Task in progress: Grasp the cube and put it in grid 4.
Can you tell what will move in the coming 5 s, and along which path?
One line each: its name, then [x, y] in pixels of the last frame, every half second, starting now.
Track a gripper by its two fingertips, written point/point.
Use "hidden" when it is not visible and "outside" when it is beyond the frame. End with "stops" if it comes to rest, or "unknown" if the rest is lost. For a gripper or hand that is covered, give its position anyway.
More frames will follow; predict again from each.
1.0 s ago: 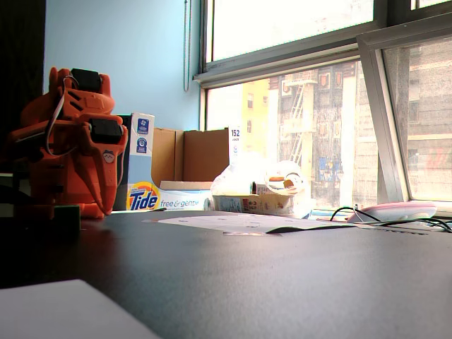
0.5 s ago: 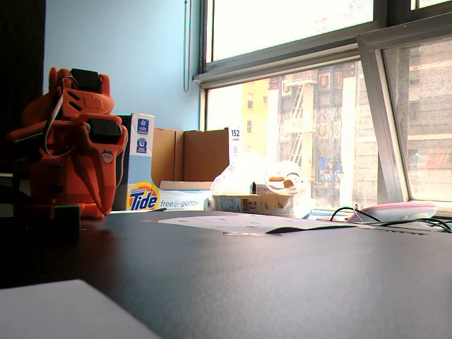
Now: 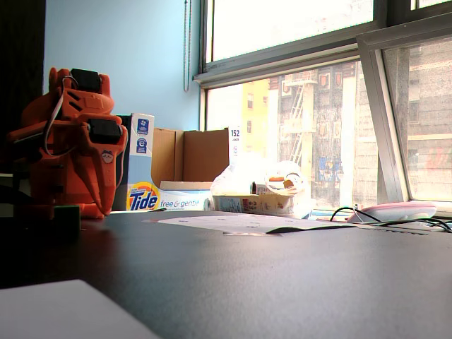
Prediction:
green cube: [66, 218] [66, 218] [66, 218] [66, 218] [67, 217] [110, 181] [218, 93] [291, 134] [295, 174] [289, 201] [286, 212]
orange robot gripper: [103, 213]/[107, 215] [109, 213]/[113, 215] [107, 195]/[119, 177] [80, 213]/[87, 202] [70, 214]/[73, 209] [107, 177]/[116, 177] [202, 90]/[229, 88] [280, 136]/[302, 129] [285, 174]/[305, 170] [278, 200]/[299, 198] [271, 209]/[306, 207]

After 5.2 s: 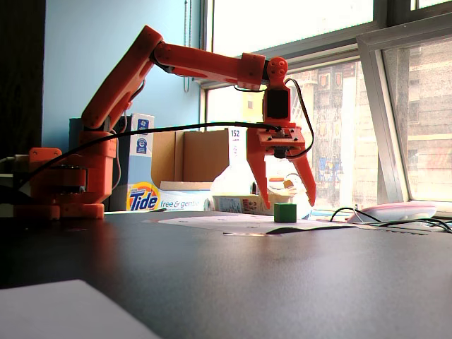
orange robot gripper: [268, 208]/[312, 206] [260, 135]/[304, 119] [207, 80]/[227, 66] [162, 101]/[166, 96] [139, 148]/[144, 146] [117, 195]/[121, 196] [108, 214]/[112, 215] stops

